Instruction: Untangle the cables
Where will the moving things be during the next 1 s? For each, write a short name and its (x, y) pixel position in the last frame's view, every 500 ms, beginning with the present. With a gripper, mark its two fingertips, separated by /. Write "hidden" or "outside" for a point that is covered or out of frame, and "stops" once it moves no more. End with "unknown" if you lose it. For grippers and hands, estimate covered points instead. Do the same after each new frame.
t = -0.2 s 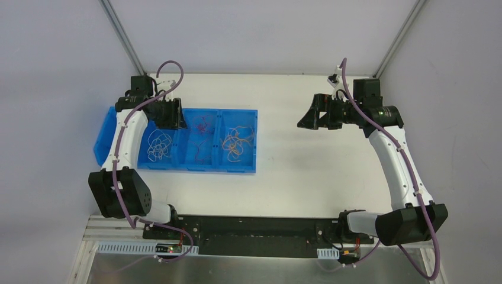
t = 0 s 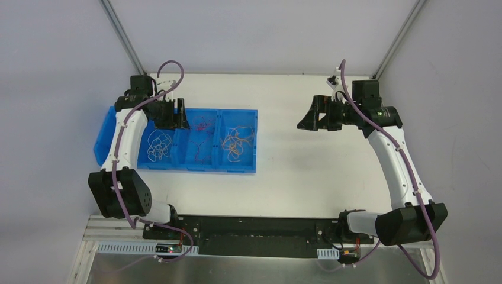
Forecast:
robot's left gripper: (175, 127)/(190, 127) (166, 101)/(188, 101) (164, 107)/(187, 107)
robot's right gripper: (298, 126)/(315, 125) (303, 119)/(320, 121) (310, 111)/(327, 118)

